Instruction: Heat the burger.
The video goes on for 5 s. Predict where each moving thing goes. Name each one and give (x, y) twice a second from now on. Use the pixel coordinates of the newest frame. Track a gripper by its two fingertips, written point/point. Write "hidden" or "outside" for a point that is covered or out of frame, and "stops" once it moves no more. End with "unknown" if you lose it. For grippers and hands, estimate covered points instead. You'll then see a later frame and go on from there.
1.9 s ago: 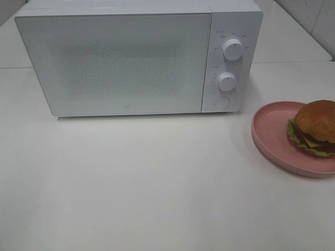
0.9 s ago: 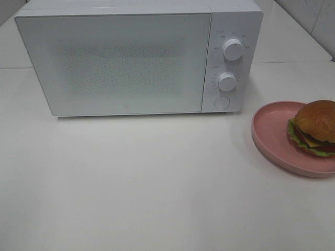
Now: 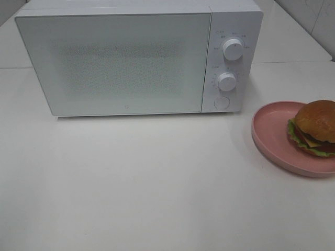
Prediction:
right gripper: outside outside outside outside outside (260, 72)/(262, 68) (228, 87)/(230, 84) (208, 97)/(209, 96) (204, 90)/(206, 93) (208, 82)/(209, 85) (213, 91)/(215, 94)

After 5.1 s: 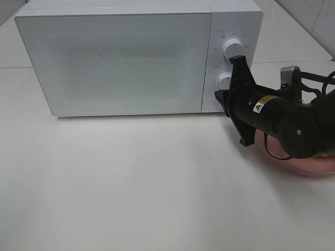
white microwave door: (119, 65) (119, 65) (119, 65) (118, 70) (116, 76) (110, 87) (82, 112) (65, 124) (62, 125) stops
right gripper: (215, 93)/(216, 96) (219, 105)/(220, 108) (217, 101)/(218, 104) (217, 101)/(218, 104) (216, 101)/(218, 104) (216, 100)/(217, 104) (217, 100)/(218, 104) (209, 100)/(211, 101) (186, 99)/(187, 96) (176, 103)/(177, 97) (199, 101)/(198, 96)

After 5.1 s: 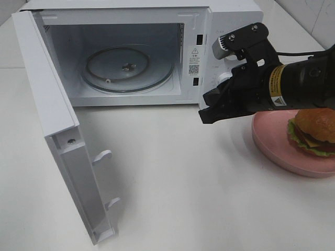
pink plate: (302, 139) (302, 139) (302, 139) (302, 139) (302, 139) (302, 139) (302, 139) (302, 139) (302, 139) (303, 138) (297, 145)
right gripper: (205, 100)/(204, 95) (222, 118)/(225, 112) (241, 138)/(246, 130) (242, 138)/(262, 128) (244, 148)/(271, 135) (242, 158)/(274, 140) (245, 162)/(278, 142) (250, 164)/(282, 145) (256, 163)/(277, 150) (263, 160)/(273, 152) (267, 172)/(274, 165)

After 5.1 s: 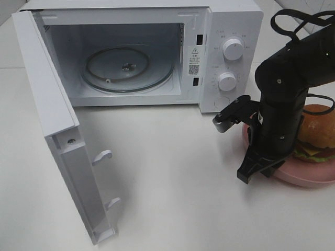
pink plate: (295, 146) (284, 151) (256, 148) (216, 142) (181, 140) (157, 128) (138, 109) (131, 94) (128, 85) (124, 74) (127, 72)
burger: (313, 134) (298, 133) (265, 126) (222, 118) (180, 114) (154, 104) (136, 87) (132, 71) (130, 64) (128, 52) (133, 52)
right gripper: (267, 175)/(274, 168) (272, 186)/(275, 178) (262, 187)/(263, 178) (240, 180)/(239, 170) (220, 172)/(217, 163) (196, 157)/(193, 149) (175, 133)/(172, 126) (165, 113)/(162, 106) (159, 103)/(156, 96) (148, 96)/(147, 88) (143, 96)/(147, 89)

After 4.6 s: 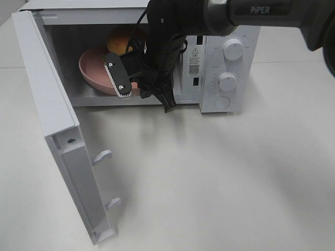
pink plate: (123, 71) (128, 72) (134, 72) (137, 73) stops
burger: (127, 50) (134, 52) (141, 54) (145, 56) stops
right gripper: (146, 94)/(145, 86) (143, 97)/(148, 89) (140, 99)/(150, 92) (135, 99)/(155, 87) (137, 99)/(168, 81) (168, 99)/(203, 84) (218, 92)/(256, 78) outside outside outside outside

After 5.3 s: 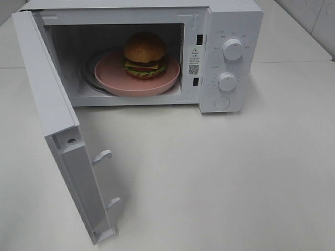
white microwave door: (62, 125) (62, 125) (62, 125) (62, 125) (81, 109) (118, 74) (119, 67) stops
left gripper: outside outside outside outside (53, 85)/(53, 89) (91, 69)/(90, 74) (127, 67)/(127, 71) (139, 76)/(141, 79) (133, 86)/(137, 89) (120, 91)/(125, 94) (85, 80)/(91, 83)

